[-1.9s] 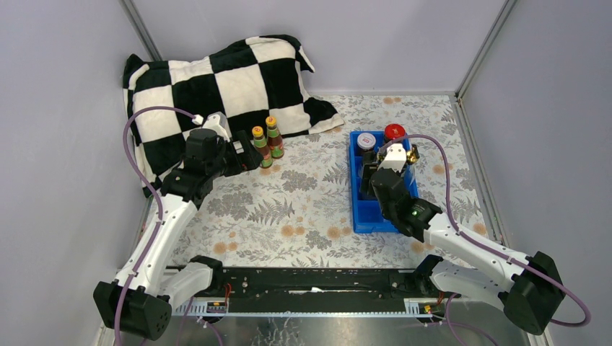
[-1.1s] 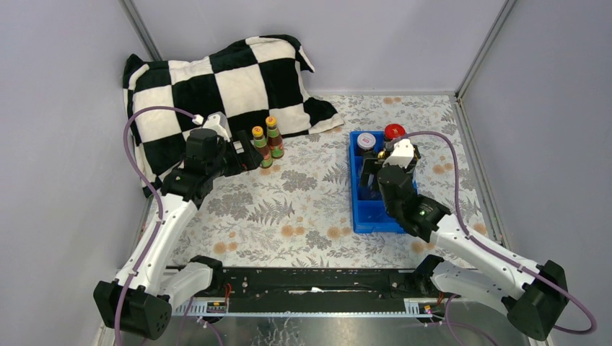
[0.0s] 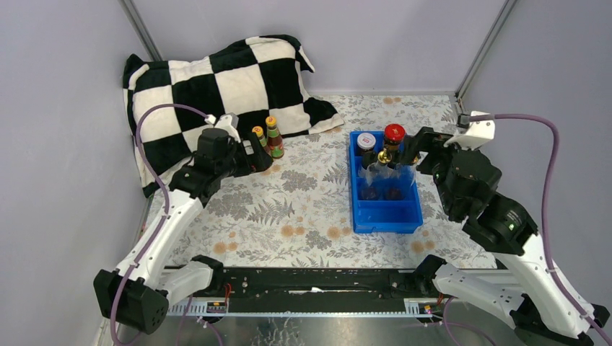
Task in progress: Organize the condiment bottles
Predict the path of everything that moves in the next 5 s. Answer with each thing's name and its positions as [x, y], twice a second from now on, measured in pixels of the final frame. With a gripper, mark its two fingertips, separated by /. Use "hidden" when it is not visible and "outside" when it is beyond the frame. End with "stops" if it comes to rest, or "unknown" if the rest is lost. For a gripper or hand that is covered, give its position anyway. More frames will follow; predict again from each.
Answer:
blue plastic bin: [385, 182] [385, 182] [385, 182] [385, 182] [385, 181] [385, 179] [384, 172] [384, 161] [385, 152] stops
red-lidded jar: [393, 138] [393, 138] [393, 138] [393, 138] [393, 137] [393, 136] [393, 130] [393, 120] [394, 111] stops
white-lidded jar: [365, 145] [365, 145] [365, 145] [365, 145] [365, 145] [365, 143] [365, 137] [367, 126] [368, 118] stops
gold-spouted glass bottle: [375, 177] [375, 177] [375, 177] [375, 177] [375, 177] [375, 175] [374, 166] [373, 153] [375, 143] stops
gold-spouted glass bottle: [402, 177] [402, 177] [402, 177] [402, 177] [402, 177] [402, 175] [401, 166] [399, 153] [400, 143] stops
robot's left gripper: [249, 164]/[274, 159] [285, 171]/[311, 173] [328, 205]/[343, 210] [371, 246]/[385, 258] [386, 242]/[400, 256] [387, 233]/[402, 246] [386, 223]/[401, 234] [382, 213]/[397, 223] [385, 202]/[400, 211] [385, 198]/[401, 208] [372, 182]/[397, 197]
robot's right gripper: [403, 136]/[435, 141] [415, 164]/[444, 172] [443, 172]/[465, 185] [461, 152]/[483, 166] [454, 150]/[478, 162] [451, 148]/[476, 159] [448, 147]/[474, 157] [445, 147]/[471, 157] [442, 147]/[468, 156] [439, 147]/[465, 157] [413, 146]/[444, 152]

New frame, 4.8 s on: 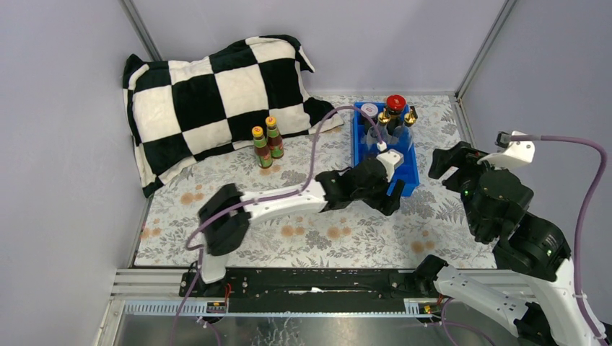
yellow-capped sauce bottle: [274, 139] hidden [274, 139] [274, 139] [274, 139] [275, 138] [284, 142] [304, 146] [339, 150] [385, 154] [404, 161]
robot's left gripper: [379, 192]/[399, 205] [296, 141]/[325, 143] [236, 150]/[264, 141] [231, 156]/[258, 146] [232, 156]/[258, 147] [230, 154]/[257, 145] [232, 154]/[259, 146] [233, 156]/[260, 148] [237, 155]/[263, 147] stops
robot's right gripper: [432, 148]/[460, 157] [351, 143]/[381, 138] [291, 136]/[314, 126] [270, 134]/[290, 121] [262, 128]/[280, 116] [264, 123]/[277, 116] [274, 125]/[282, 120] [295, 130]/[304, 124] [332, 130]/[343, 125] [381, 132]/[394, 130] [404, 138]/[416, 139]

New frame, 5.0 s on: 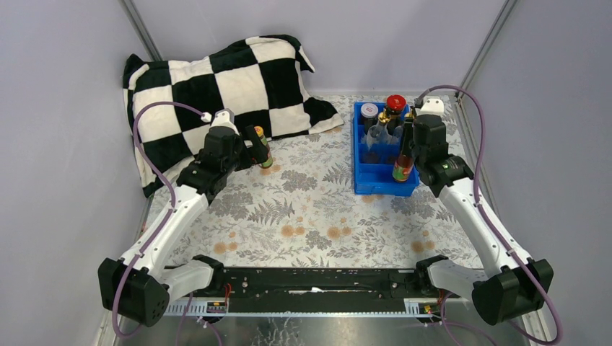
robot's left gripper: [241, 156]/[267, 148] [241, 156]/[267, 148] [243, 155]/[268, 148] [243, 155]/[268, 148] [243, 155]/[268, 147] [244, 155]/[269, 148] [244, 155]/[269, 147] [241, 147]/[268, 140] [236, 138]/[262, 132] [246, 135]/[268, 131] [250, 136]/[264, 133]
robot's right gripper: [404, 138]/[416, 139] [401, 140]/[413, 141] [399, 142]/[411, 143] [399, 141]/[410, 142] [402, 144]/[413, 146] [400, 148]/[413, 150] [399, 142]/[419, 147] [403, 126]/[428, 133] [400, 128]/[423, 133] stops

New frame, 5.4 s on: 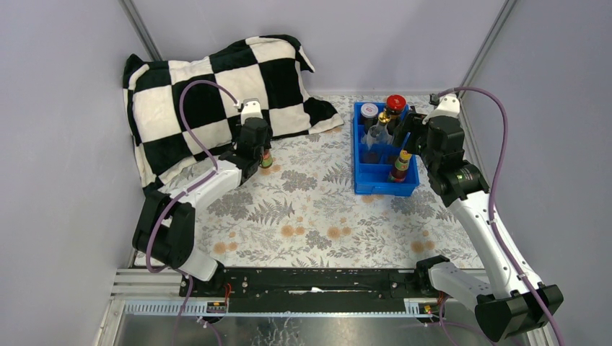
yellow-capped sauce bottle: [262, 148] [266, 153] [288, 165] [315, 164] [343, 159] [367, 161] [376, 160] [375, 162] stops
robot's left gripper: [254, 134]/[263, 133] [257, 139]/[267, 138] [282, 153]/[292, 154] [308, 145]/[319, 147] [341, 143]/[352, 146] [364, 143]/[375, 147] [378, 143]/[388, 148] [374, 141]/[384, 146] [373, 147]/[382, 152] [374, 150]/[383, 154] [373, 154]/[383, 158]
robot's right gripper: [395, 129]/[418, 133] [395, 129]/[418, 133] [395, 130]/[418, 134] [397, 130]/[421, 135] [406, 127]/[432, 134] [410, 127]/[436, 134] stops

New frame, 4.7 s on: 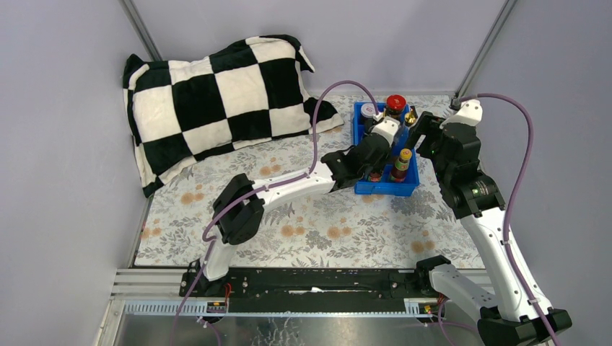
blue plastic bin: [385, 149] [385, 149] [385, 149] [385, 149] [385, 149] [385, 149] [385, 149] [384, 149] [375, 148] [363, 146] [361, 144]
yellow-capped sauce bottle: [402, 165] [402, 165] [402, 165] [402, 165] [402, 165] [402, 165] [402, 165] [400, 165] [384, 164] [361, 161] [355, 159]
yellow-capped sauce bottle: [378, 164] [378, 165] [378, 165] [378, 165] [378, 165] [378, 165] [378, 165] [376, 165] [362, 161] [341, 154] [335, 151]
gold-spouted glass bottle: [376, 140] [376, 140] [376, 140] [376, 140] [376, 140] [376, 140] [376, 140] [375, 139] [365, 134] [351, 126] [346, 123]
gold-spouted glass bottle: [401, 140] [401, 140] [401, 140] [401, 140] [401, 140] [401, 140] [401, 140] [399, 139] [389, 137] [373, 135] [367, 134]
robot's left gripper: [374, 152]/[384, 156] [374, 153]/[384, 158] [371, 155]/[386, 161] [368, 149]/[388, 157] [356, 143]/[373, 148] [323, 145]/[348, 147] [315, 151]/[338, 152] [314, 156]/[336, 157] [313, 158]/[335, 159] [307, 159]/[329, 159] [301, 158]/[322, 158]
robot's right gripper: [411, 129]/[437, 136] [411, 129]/[437, 137] [411, 129]/[437, 137] [410, 129]/[437, 137] [423, 128]/[447, 136] [453, 138]/[468, 148] [435, 160]/[445, 168] [421, 177]/[429, 184] [403, 176]/[411, 182] [374, 180]/[384, 184] [377, 155]/[389, 159]

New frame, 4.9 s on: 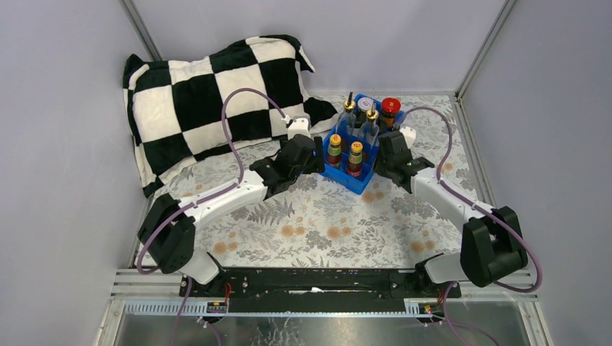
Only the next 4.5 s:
blue plastic bin: [361, 144] [361, 144] [361, 144] [361, 144] [361, 144] [361, 144] [360, 146] [354, 153] [349, 162] [346, 167]
yellow-capped sauce bottle: [355, 159] [355, 159] [355, 159] [355, 159] [355, 159] [355, 159] [353, 160] [345, 169] [335, 179] [330, 185]
yellow-capped sauce bottle: [335, 151] [335, 151] [335, 151] [335, 151] [335, 151] [335, 151] [333, 152] [326, 158] [316, 167] [312, 173]
red-lidded jar: [389, 112] [389, 112] [389, 112] [389, 112] [389, 112] [389, 112] [390, 114] [388, 123] [385, 134] [383, 141]
white-lidded jar: [364, 109] [364, 109] [364, 109] [364, 109] [364, 109] [364, 109] [365, 110] [365, 118] [363, 127] [361, 132]
gold-spouted glass bottle: [346, 123] [346, 123] [346, 123] [346, 123] [346, 123] [346, 123] [345, 124] [340, 131] [332, 141] [329, 147]
gold-spouted glass bottle: [367, 134] [367, 134] [367, 134] [367, 134] [367, 134] [367, 134] [366, 135] [360, 144] [352, 155] [347, 162]
robot's left gripper: [301, 158]/[323, 158] [296, 159]/[318, 159] [295, 164]/[317, 164] [295, 164]/[317, 165] [295, 166]/[317, 166] [295, 165]/[317, 165] [294, 165]/[315, 165] [291, 165]/[312, 164] [287, 164]/[308, 163] [278, 167]/[300, 165]
robot's right gripper: [375, 166]/[387, 170] [408, 127]/[418, 134] [404, 118]/[414, 125] [408, 119]/[416, 125] [402, 113]/[410, 119] [403, 115]/[406, 118] [401, 117]/[403, 119] [400, 130]/[402, 131] [394, 148]/[397, 150] [386, 159]/[396, 165]

